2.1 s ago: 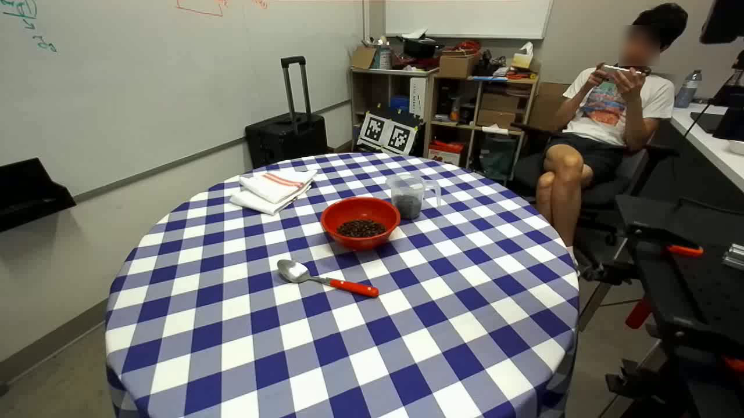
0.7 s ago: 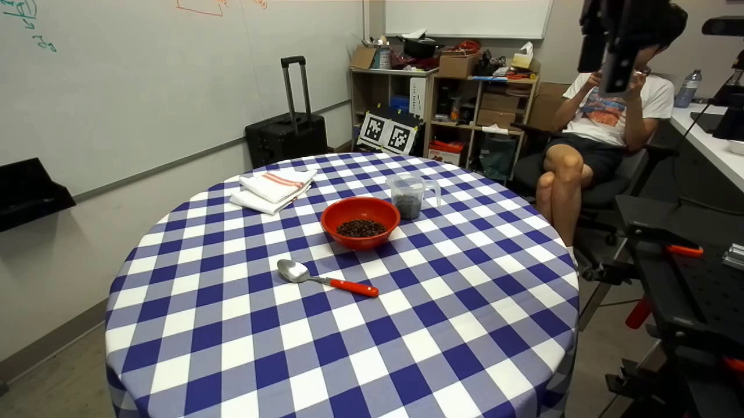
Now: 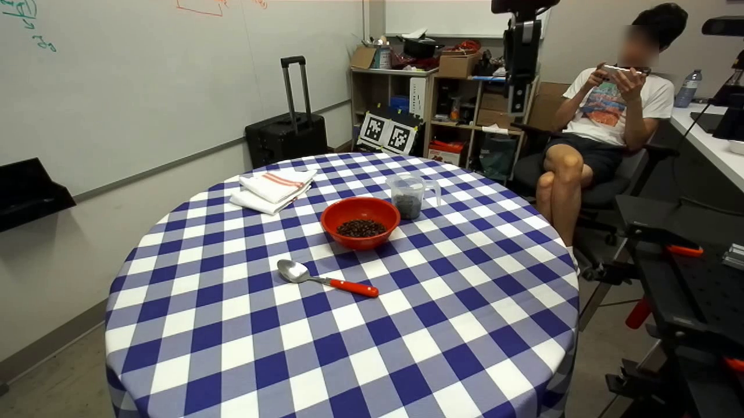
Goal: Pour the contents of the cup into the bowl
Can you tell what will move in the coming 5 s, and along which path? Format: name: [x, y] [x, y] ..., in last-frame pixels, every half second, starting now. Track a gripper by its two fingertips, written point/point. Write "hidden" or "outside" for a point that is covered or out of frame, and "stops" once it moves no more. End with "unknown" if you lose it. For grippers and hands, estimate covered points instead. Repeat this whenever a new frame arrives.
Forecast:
clear plastic measuring cup with dark beans: [410, 196] [410, 196] [410, 196] [410, 196] [410, 196] [410, 196] [410, 196] [410, 196] [409, 194] [409, 191] [408, 179]
gripper: [510, 98]/[514, 115] [491, 121]/[490, 141] [462, 139]/[458, 160] [448, 151]/[444, 172] [447, 158]/[444, 178] [442, 167]/[440, 187] [434, 170]/[432, 189] [431, 177]/[429, 192] [432, 183]/[431, 190] [432, 182]/[432, 188] [428, 164]/[430, 171]

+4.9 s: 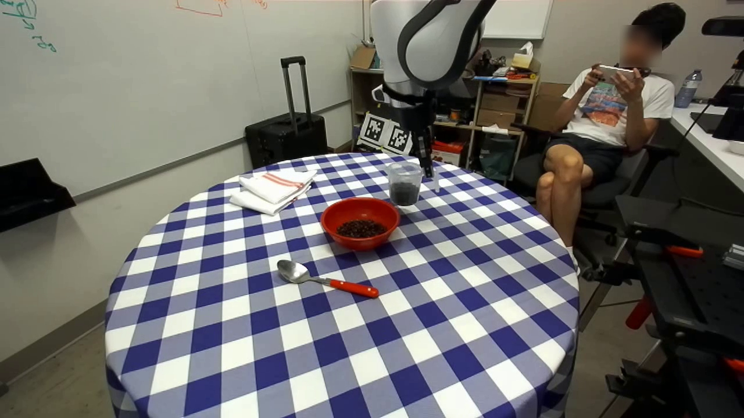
clear plastic measuring cup with dark beans: [408, 183] [409, 169] [403, 156] [395, 149] [387, 145] [384, 147] hidden hidden hidden hidden hidden
gripper: [430, 170]/[430, 177] [429, 150]/[432, 157] [420, 131]/[426, 137] [404, 124]/[413, 131] [391, 116]/[401, 122] [384, 117]/[395, 123] [372, 116]/[384, 121] [363, 106]/[376, 110] [357, 103]/[370, 106] [350, 101]/[363, 104] [350, 97]/[364, 100]

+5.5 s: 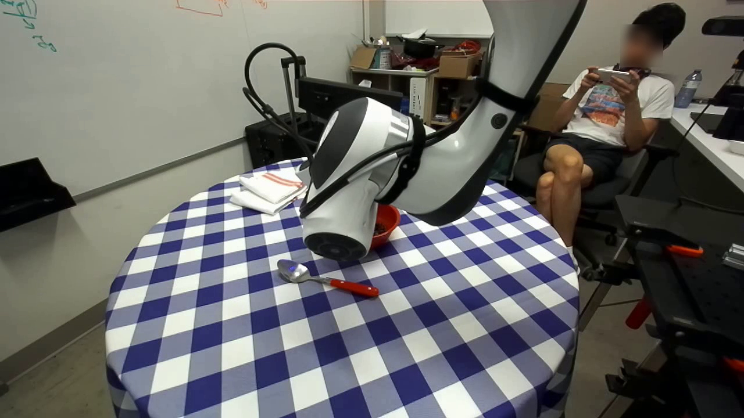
gripper: [351, 96]/[365, 99] [351, 96]/[365, 98] [352, 97]/[366, 99] [351, 96]/[365, 98] [347, 88]/[361, 89] [356, 93]/[370, 95] [384, 113]/[397, 115] [430, 150]/[441, 155] [445, 164]/[455, 170] [461, 168]/[468, 176] [470, 164]/[474, 171]

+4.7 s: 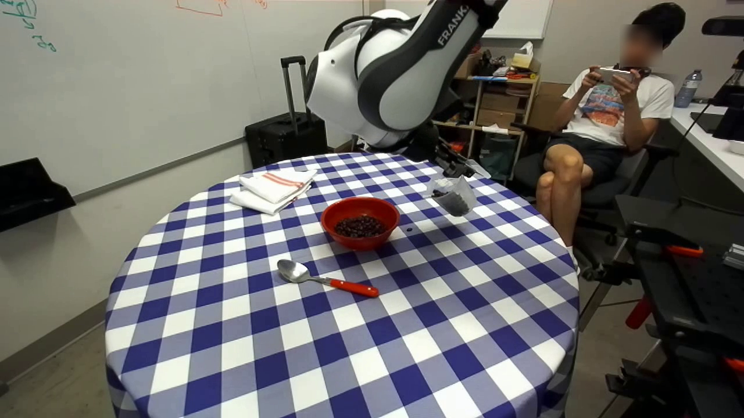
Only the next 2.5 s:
clear plastic measuring cup with dark beans: [452, 194] [453, 192] [454, 191] [457, 191] [465, 198] [466, 200]
gripper: [466, 165]/[471, 173] [472, 167]/[474, 175] [473, 180]/[470, 188] [482, 187]/[475, 193] [492, 197]/[484, 203] [491, 180]/[473, 191]

